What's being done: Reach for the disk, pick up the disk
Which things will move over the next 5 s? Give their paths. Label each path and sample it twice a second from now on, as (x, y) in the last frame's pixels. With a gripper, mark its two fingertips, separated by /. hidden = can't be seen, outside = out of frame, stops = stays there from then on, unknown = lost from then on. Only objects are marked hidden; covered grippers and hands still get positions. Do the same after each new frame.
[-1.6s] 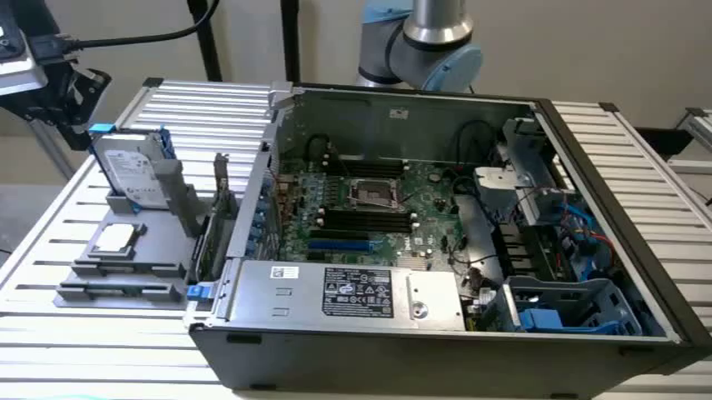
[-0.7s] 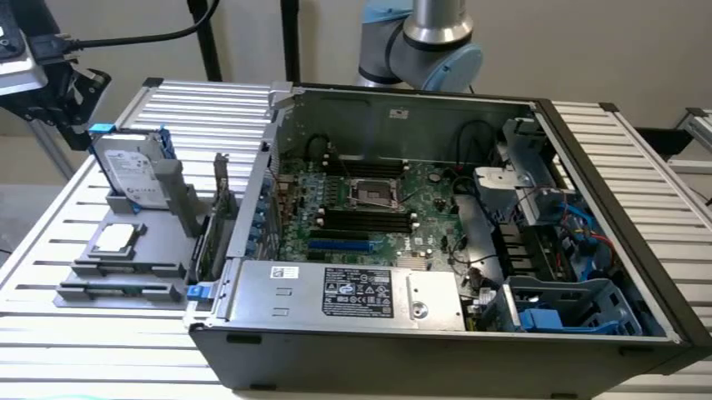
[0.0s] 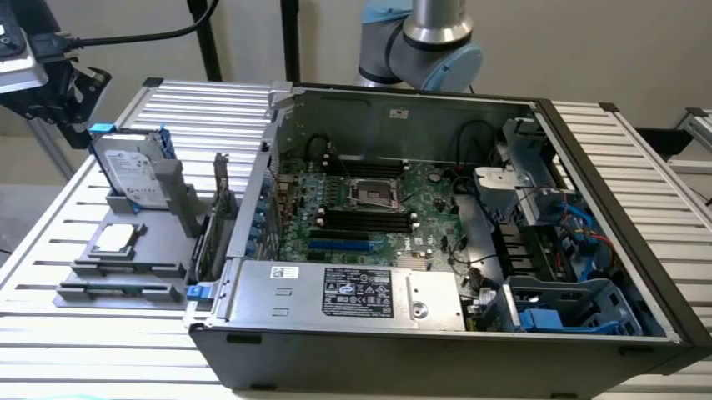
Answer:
black two-finger gripper: (78, 148)/(85, 144) (83, 136)/(89, 133) (87, 124)/(94, 120) (87, 114)/(94, 111) stops

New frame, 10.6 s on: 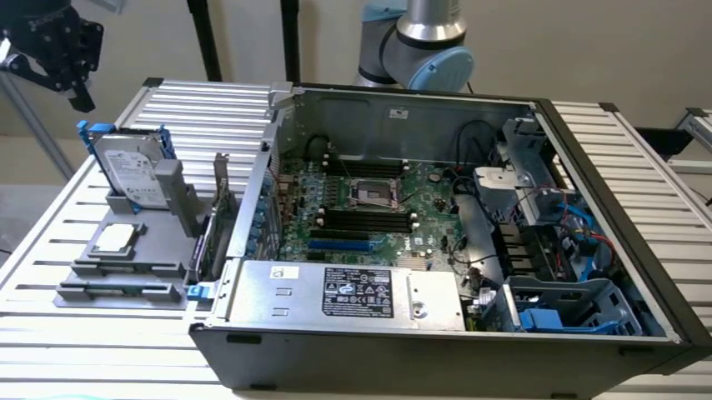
black two-finger gripper: (85, 111)/(90, 108) (85, 111)/(90, 108) (85, 112)/(90, 108) (85, 112)/(90, 108) (85, 112)/(90, 108) (83, 114)/(92, 107) (79, 121)/(97, 103) (79, 127)/(101, 103) (81, 133)/(105, 107) (85, 138)/(108, 112) (88, 143)/(111, 117)

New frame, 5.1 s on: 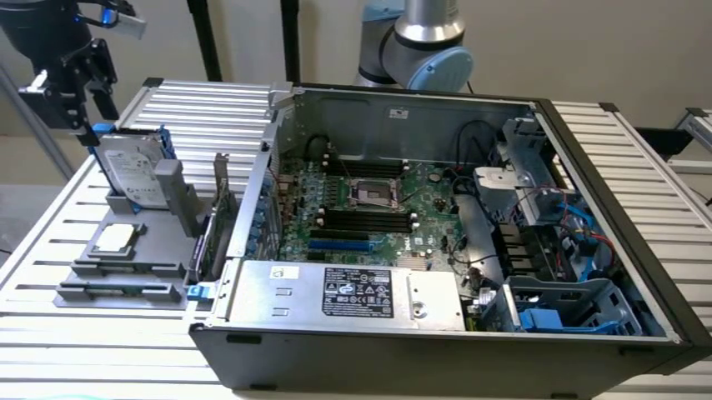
black two-finger gripper: (89, 144)/(111, 118) (93, 150)/(115, 123) (97, 155)/(117, 129) (100, 160)/(120, 133) (102, 163)/(121, 137) (102, 164)/(121, 138) (103, 164)/(121, 139) (106, 162)/(118, 145) stops

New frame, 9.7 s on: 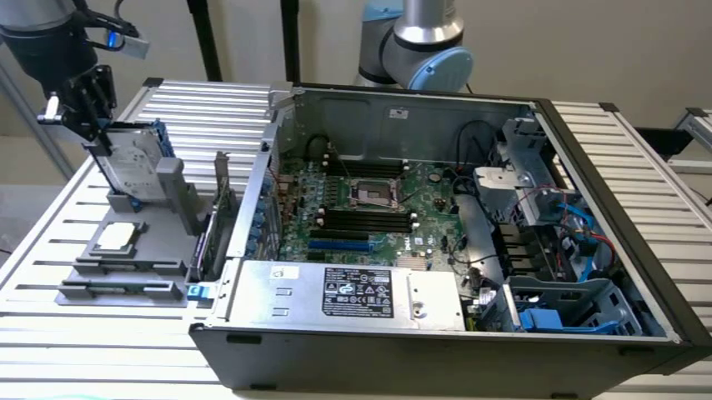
hard disk in blue caddy: (131, 162) (128, 150) (126, 137) (126, 123) (128, 109) (132, 96) (135, 82) (137, 66) (150, 57) (164, 48) (179, 40)
black two-finger gripper: (102, 156)/(110, 144) (95, 141)/(103, 130) (91, 127)/(98, 116) (88, 113)/(96, 102) (91, 99)/(98, 87) (93, 83)/(101, 72) (96, 67)/(103, 56) (98, 50)/(106, 39) (110, 37)/(117, 26) (123, 25)/(130, 15) (136, 13)/(142, 3)

